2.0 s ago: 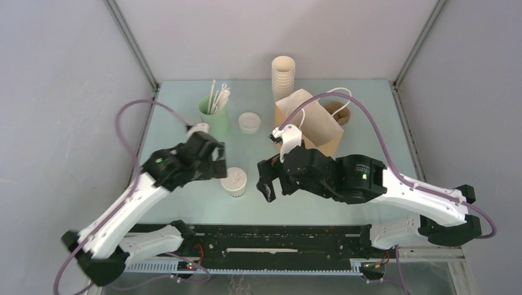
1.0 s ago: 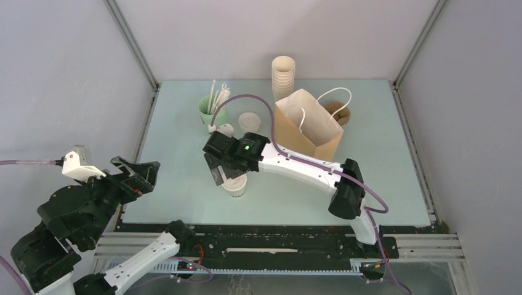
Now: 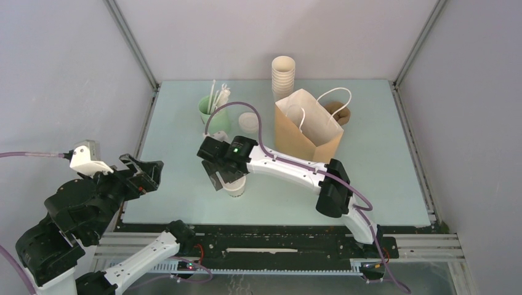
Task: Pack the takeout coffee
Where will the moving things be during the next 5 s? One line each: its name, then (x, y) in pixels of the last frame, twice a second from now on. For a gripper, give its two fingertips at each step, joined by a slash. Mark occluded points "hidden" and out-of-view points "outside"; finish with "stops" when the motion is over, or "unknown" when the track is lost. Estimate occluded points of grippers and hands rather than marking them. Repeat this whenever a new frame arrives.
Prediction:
white lidded coffee cup: (234, 182) (234, 181) (234, 177) (309, 121) (368, 104) (384, 115) (376, 117) (363, 120) (357, 122) (354, 122) (350, 123)
brown paper bag: (308, 135) (308, 135) (308, 135) (308, 135) (308, 135) (308, 135) (308, 135) (306, 137) (300, 141) stops
robot's left gripper: (135, 168)/(161, 160) (135, 168)/(161, 160) (135, 168)/(162, 160) (194, 137)/(211, 131) (294, 109)/(315, 100) (288, 109)/(308, 102) (290, 108)/(304, 103) (303, 109)/(303, 109) (291, 127)/(295, 125) (256, 102)/(278, 99) (260, 103)/(275, 106)
robot's right gripper: (223, 183)/(244, 172) (225, 183)/(244, 171) (226, 179)/(242, 169) (282, 123)/(304, 112) (381, 111)/(407, 107) (389, 126)/(413, 123) (377, 127)/(401, 123) (363, 130)/(388, 123) (357, 132)/(381, 125) (355, 131)/(379, 124) (352, 132)/(376, 125)

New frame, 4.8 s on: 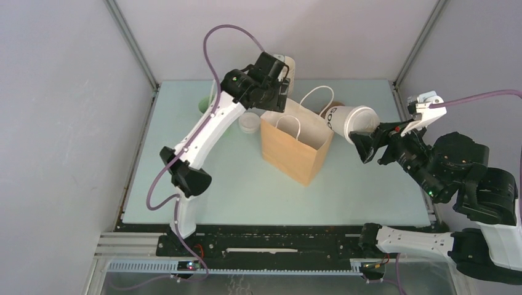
white lidded coffee cup: (352, 122) (348, 124) (346, 124) (343, 124) (341, 125) (327, 139) (301, 165) (275, 189) hidden hidden hidden
brown paper bag: (297, 141) (295, 140) (295, 140) (295, 140) (293, 139) (285, 146) (274, 162) (266, 174) (269, 171) (273, 168) (275, 167)
robot's left gripper: (261, 104)/(280, 107) (267, 100)/(278, 103) (276, 101)/(279, 101) (274, 101)/(280, 103) (271, 107)/(273, 107) (265, 116)/(265, 116) (245, 139)/(245, 139) (233, 155)/(233, 155) (239, 158)/(239, 158) (241, 162)/(241, 162) (244, 163)/(244, 163)
robot's right gripper: (351, 132)/(375, 124) (348, 132)/(372, 125) (347, 131)/(371, 124) (343, 131)/(367, 124) (342, 132)/(366, 124) (329, 145)/(348, 128) (310, 179)/(317, 154) (280, 201)/(285, 175) (276, 196)/(281, 172) (286, 201)/(286, 178) (283, 195)/(282, 172)

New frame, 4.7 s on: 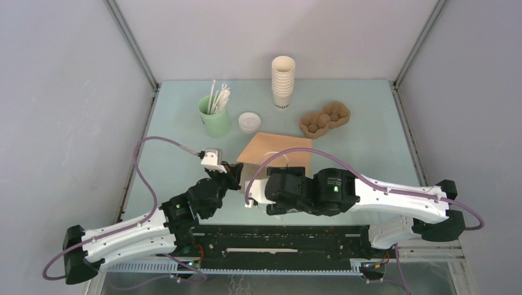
brown paper bag: (274, 167) (276, 168) (277, 167) (277, 166) (278, 165) (278, 165) (279, 161) (279, 159) (277, 157) (275, 157) (272, 156)
robot's right gripper: (287, 195)/(288, 172) (286, 192)/(283, 171) (282, 180)/(278, 159) (286, 178)/(280, 159) (283, 183)/(280, 163) (287, 180)/(285, 160) (289, 172)/(287, 153) (293, 167)/(291, 149) (290, 167)/(288, 149) (290, 161)/(288, 142) (286, 157)/(285, 139)

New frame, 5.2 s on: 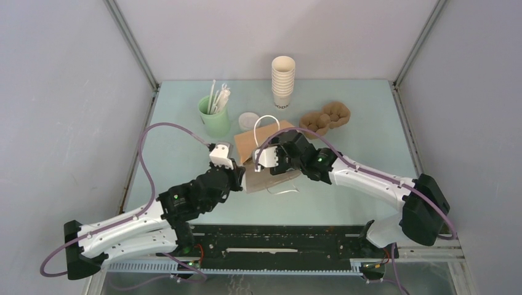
white lidded coffee cup: hidden hidden hidden hidden hidden hidden hidden hidden (272, 159) (279, 177) (276, 175)
brown paper bag: (270, 156) (268, 157) (268, 157) (268, 158) (269, 161) (268, 161) (266, 160) (263, 158) (265, 161) (270, 175) (266, 173)
robot's left gripper: (244, 168)/(244, 168) (243, 169)/(243, 169) (243, 169)/(243, 169) (243, 169)/(243, 169) (243, 169)/(243, 169) (242, 170)/(242, 170) (241, 170)/(241, 170) (241, 171)/(241, 171) (242, 172)/(242, 172) (236, 178)/(236, 178) (234, 179)/(234, 179)
robot's right gripper: (284, 157)/(283, 138) (283, 159)/(282, 140) (281, 159)/(280, 141) (281, 161)/(281, 142) (284, 171)/(283, 148) (278, 167)/(279, 153) (274, 152)/(275, 148) (273, 149)/(275, 142) (277, 155)/(280, 146) (278, 171)/(279, 163) (279, 175)/(280, 170)

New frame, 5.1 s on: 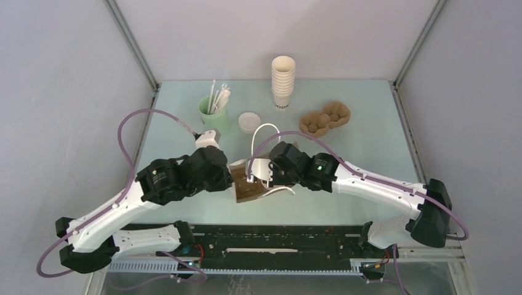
white lidded coffee cup: (276, 175) hidden hidden hidden hidden (264, 167) stops
brown paper bag: (265, 173) (256, 167) (252, 164) (252, 164) (253, 164) (255, 167) stops
robot's left gripper: (232, 179)/(232, 179) (217, 170)/(230, 167) (173, 156)/(188, 150) (164, 153)/(181, 148) (161, 153)/(178, 148) (161, 153)/(178, 149) (161, 152)/(179, 149) (161, 151)/(181, 148) (174, 129)/(200, 125) (206, 97)/(227, 92) (212, 95)/(226, 92)
robot's right gripper: (278, 174)/(278, 169) (268, 166)/(268, 162) (262, 160)/(262, 156) (259, 158)/(260, 153) (259, 156)/(259, 151) (265, 162)/(266, 153) (265, 167)/(267, 151) (263, 156)/(268, 135) (291, 137)/(310, 111) (325, 147)/(351, 135) (333, 153)/(358, 143)

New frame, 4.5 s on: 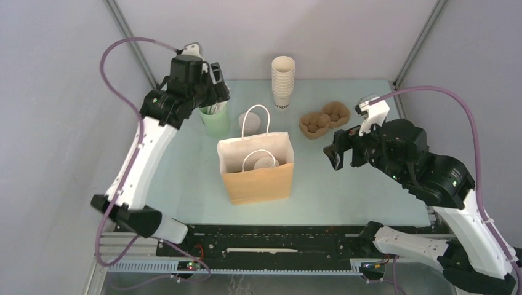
white wrapped straw: (210, 102) (210, 102) (210, 102) (210, 102) (210, 102) (201, 93) (188, 96) (212, 138) (233, 153) (256, 161) (256, 161)
robot's left gripper: (207, 96)/(228, 91) (211, 95)/(225, 92) (212, 93)/(218, 93) (213, 94)/(217, 94) (213, 91)/(213, 91) (197, 76)/(197, 76) (159, 92)/(159, 92) (191, 129)/(191, 129) (212, 142)/(218, 141) (194, 120)/(211, 117) (160, 112)/(175, 110)
robot's right gripper: (326, 148)/(352, 136) (333, 153)/(358, 143) (333, 151)/(358, 142) (331, 151)/(356, 142) (331, 151)/(356, 142) (329, 152)/(353, 141) (329, 153)/(352, 141) (327, 156)/(350, 145) (334, 159)/(356, 148) (360, 150)/(385, 138) (387, 143)/(414, 133)

